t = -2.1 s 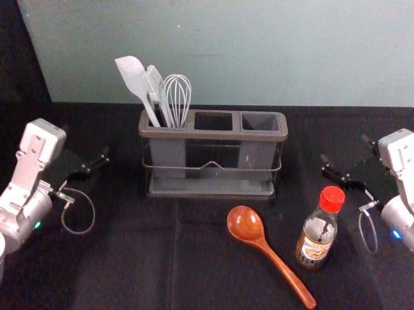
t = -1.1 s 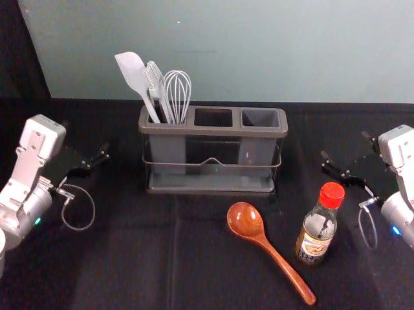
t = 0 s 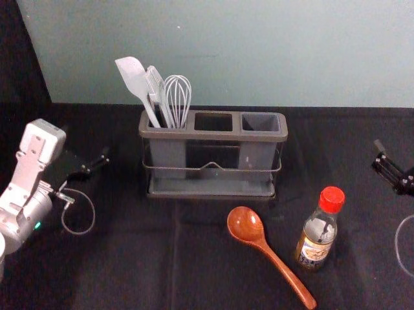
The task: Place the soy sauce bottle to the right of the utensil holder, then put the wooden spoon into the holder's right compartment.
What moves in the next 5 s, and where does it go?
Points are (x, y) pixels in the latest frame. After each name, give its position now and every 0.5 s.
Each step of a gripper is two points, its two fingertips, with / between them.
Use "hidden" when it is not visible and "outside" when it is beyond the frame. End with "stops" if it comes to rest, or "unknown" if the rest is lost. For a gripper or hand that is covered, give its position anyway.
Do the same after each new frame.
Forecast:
soy sauce bottle with red cap: (320, 229) (320, 229) (320, 229) (320, 229) (320, 229) (320, 229) (320, 229) (323, 223) (327, 217) (330, 205) (332, 191)
robot's right gripper: (374, 144)/outside (361, 163)/(402, 144) (325, 214)/(362, 187) (307, 212)/(344, 185) (296, 203)/(334, 179) (299, 201)/(338, 177) (302, 203)/(338, 181) (311, 200)/(332, 187) (323, 191)/(339, 181) (333, 172)/(350, 162) (331, 160)/(347, 150)

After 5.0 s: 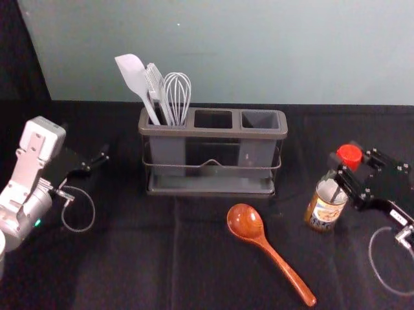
soy sauce bottle with red cap: (332, 191) (326, 176) (313, 160) (307, 157) (301, 154) (298, 152) stops
robot's right gripper: (331, 160)/(347, 150) (326, 146)/(340, 137) (311, 132)/(324, 123) (300, 122)/(313, 114) (295, 120)/(308, 112) (293, 112)/(317, 99) (291, 120)/(327, 97) (265, 181)/(298, 153) (253, 208)/(285, 180) (253, 207)/(285, 180) (250, 220)/(282, 192)

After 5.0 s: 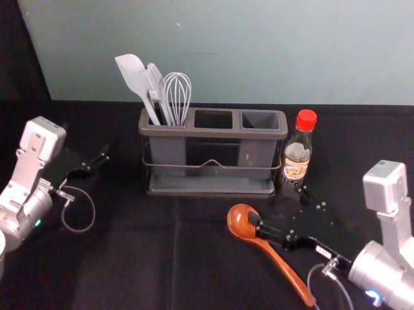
wooden spoon: (267, 250) (267, 250) (267, 250) (267, 250) (267, 250) (267, 250) (267, 250) (267, 250) (267, 250) (268, 249) (275, 244)
robot's right gripper: (250, 220)/(282, 192) (249, 238)/(283, 211) (247, 248)/(280, 221) (241, 248)/(274, 222) (238, 249)/(270, 225) (233, 243)/(265, 219) (229, 237)/(261, 214) (226, 236)/(257, 213) (227, 236)/(257, 213) (229, 234)/(256, 214) (233, 231)/(259, 210)

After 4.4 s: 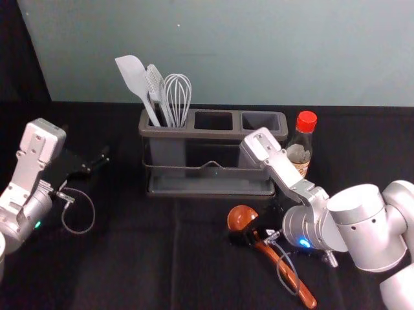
wooden spoon: (267, 250) (274, 245) (280, 240) (288, 231) (299, 208) (311, 185) (315, 178) (321, 126) (305, 84) (285, 52) (269, 53)
robot's right gripper: (228, 235)/(257, 214) (232, 230)/(258, 210) (240, 232)/(267, 209) (246, 209)/(275, 184) (270, 163)/(306, 140) (280, 152)/(317, 130) (280, 153)/(318, 131) (294, 99)/(335, 73) (284, 51)/(323, 25) (257, 29)/(294, 3) (241, 27)/(276, 3)

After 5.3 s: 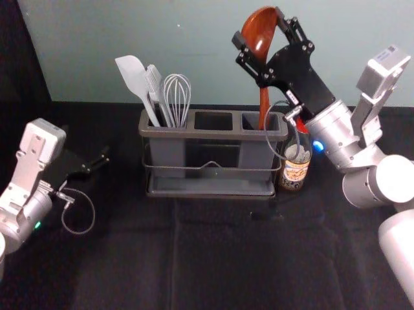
wooden spoon: (263, 66) (263, 89) (261, 107) (260, 121) (254, 124) (250, 124) stops
robot's right gripper: (236, 37)/(270, 14) (236, 62)/(269, 40) (237, 83)/(269, 60) (236, 96)/(267, 72) (240, 97)/(276, 72) (255, 87)/(298, 61) (275, 133)/(320, 107) (307, 171)/(352, 151) (334, 167)/(378, 151) (334, 145)/(375, 131) (326, 135)/(365, 119)

